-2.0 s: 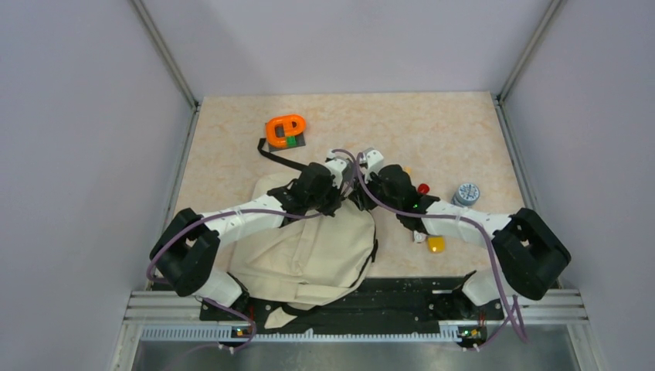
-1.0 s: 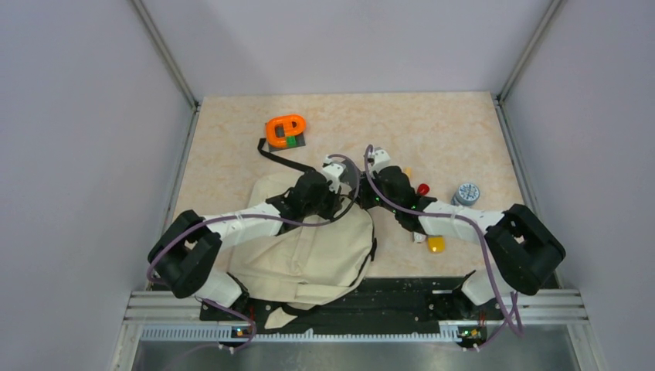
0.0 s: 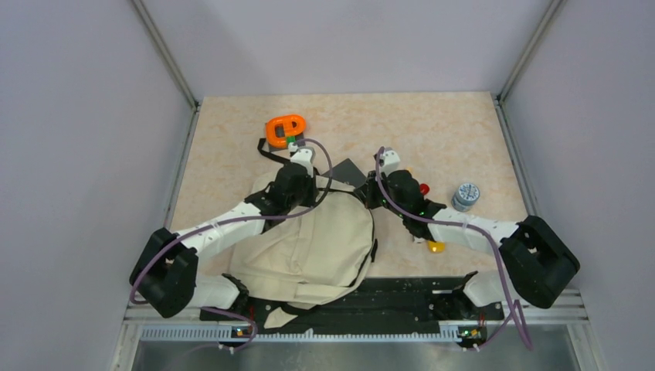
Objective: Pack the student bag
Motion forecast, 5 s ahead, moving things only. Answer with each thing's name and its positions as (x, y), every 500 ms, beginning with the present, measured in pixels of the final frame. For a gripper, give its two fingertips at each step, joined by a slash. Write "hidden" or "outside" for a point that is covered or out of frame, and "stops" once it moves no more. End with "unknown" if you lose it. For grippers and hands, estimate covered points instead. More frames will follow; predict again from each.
cream backpack: (304, 240) (304, 240) (304, 240) (304, 240) (304, 240) (304, 240) (300, 240) (268, 228) (260, 225) stops
black notebook: (338, 190) (338, 190) (338, 190) (338, 190) (338, 190) (338, 190) (338, 190) (326, 181) stops
robot's left gripper: (316, 191)/(316, 191) (305, 187)/(305, 187) (293, 185)/(311, 189) (339, 217)/(358, 225) (356, 235)/(378, 246) (352, 235)/(354, 236) (324, 217)/(324, 217) (274, 194)/(274, 194) (231, 189)/(231, 189) (214, 191)/(214, 191) (221, 190)/(221, 190)
robot's right gripper: (357, 189)/(357, 189) (356, 188)/(356, 188) (358, 187)/(376, 183) (391, 193)/(417, 192) (399, 198)/(426, 198) (392, 208)/(415, 206) (355, 236)/(372, 230) (318, 209)/(320, 207) (330, 181)/(351, 174) (355, 190)/(374, 189) (345, 191)/(358, 193)

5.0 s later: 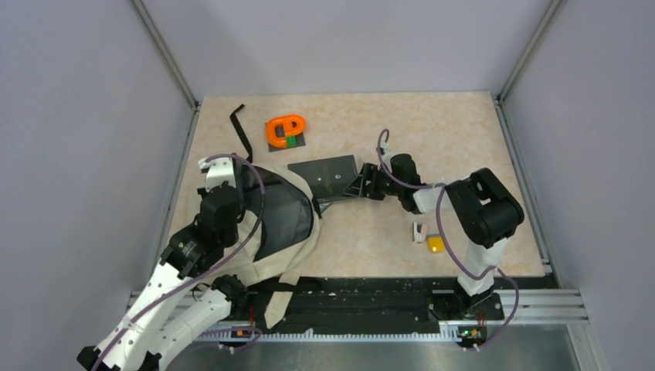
black notebook: (323, 179) (321, 175) (344, 167) (353, 158) (312, 183) (278, 190) (259, 196) (257, 200) stops
robot's right gripper: (344, 191)/(357, 193) (348, 184)/(350, 185) (369, 174)/(371, 175) (384, 168)/(385, 168) (329, 214)/(330, 213) (299, 198)/(301, 198) (262, 209)/(264, 209) (263, 214)/(271, 211) (271, 213)/(286, 199) (322, 188)/(338, 177) (321, 177)/(334, 170)

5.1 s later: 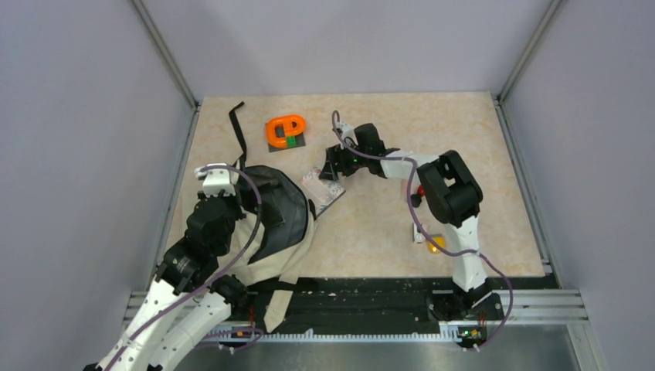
pink floral book: (316, 193) (315, 195) (310, 203) (309, 205) (308, 205) (304, 201) (301, 197) (283, 209) (270, 210) (255, 208) (254, 211)
robot's right gripper: (319, 178)/(332, 171) (316, 185)/(323, 181) (314, 195)/(317, 194) (305, 196)/(307, 196) (337, 182)/(339, 183) (368, 147)/(370, 147) (339, 173)/(341, 173) (303, 202)/(305, 201) (288, 194)/(291, 194) (252, 211)/(255, 210) (268, 214)/(284, 206)

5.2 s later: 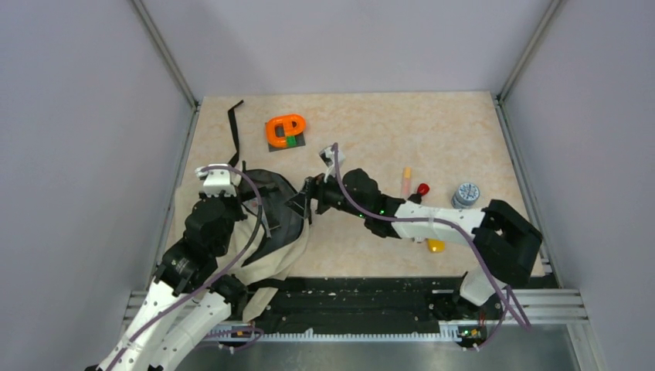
cream backpack: (247, 228) (247, 228) (247, 228) (250, 228) (268, 229) (286, 231) (295, 233) (291, 236) (289, 242) (291, 247) (290, 247)
robot's left gripper: (236, 189)/(236, 189) (236, 189)/(236, 189) (236, 189)/(236, 189) (250, 189)/(250, 189) (326, 200)/(326, 200) (315, 199)/(341, 209) (278, 212)/(307, 210) (286, 207)/(293, 207) (299, 188)/(299, 188) (288, 184)/(308, 184) (267, 202)/(293, 197)
robot's right gripper: (285, 202)/(302, 192) (302, 219)/(318, 212) (294, 203)/(306, 198) (300, 203)/(301, 202) (346, 202)/(347, 202) (377, 185)/(401, 184) (342, 184)/(362, 176) (345, 202)/(346, 202) (341, 246)/(342, 246) (345, 202)/(364, 194) (318, 199)/(329, 184)

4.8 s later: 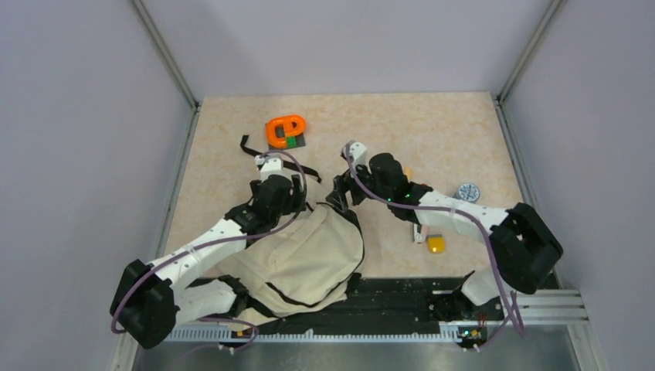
robot's left gripper: (274, 199)/(300, 195) (265, 202)/(290, 198) (278, 195)/(278, 195) (282, 195)/(282, 195) (283, 195)/(283, 195) (281, 194)/(281, 194) stops
robot's right gripper: (326, 197)/(341, 183) (317, 209)/(326, 194) (330, 211)/(340, 196) (330, 207)/(337, 192) (325, 208)/(330, 196) (328, 201)/(328, 201) (349, 192)/(349, 191) (330, 203)/(335, 191) (326, 214)/(327, 201) (324, 208)/(324, 208) (337, 201)/(337, 201)

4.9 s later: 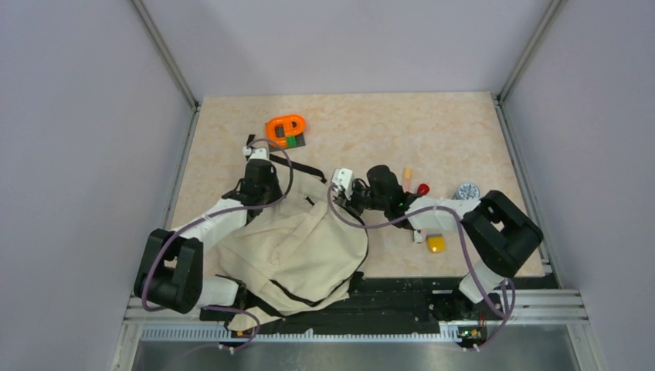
robot's left gripper: (279, 191)/(279, 191) (274, 190)/(274, 190) (260, 188)/(260, 188) (251, 181)/(267, 175) (319, 190)/(331, 202) (338, 192)/(345, 209) (345, 201)/(348, 209) (348, 204)/(348, 204) (343, 190)/(343, 190) (325, 167)/(325, 167) (307, 156)/(322, 160)
robot's right gripper: (335, 201)/(335, 200) (344, 205)/(344, 204) (349, 206)/(349, 205) (351, 212)/(352, 212) (355, 215)/(355, 215) (355, 215)/(355, 215) (354, 216)/(355, 215) (356, 216)/(356, 216) (355, 213)/(355, 213) (347, 219)/(348, 218) (346, 224)/(347, 224)

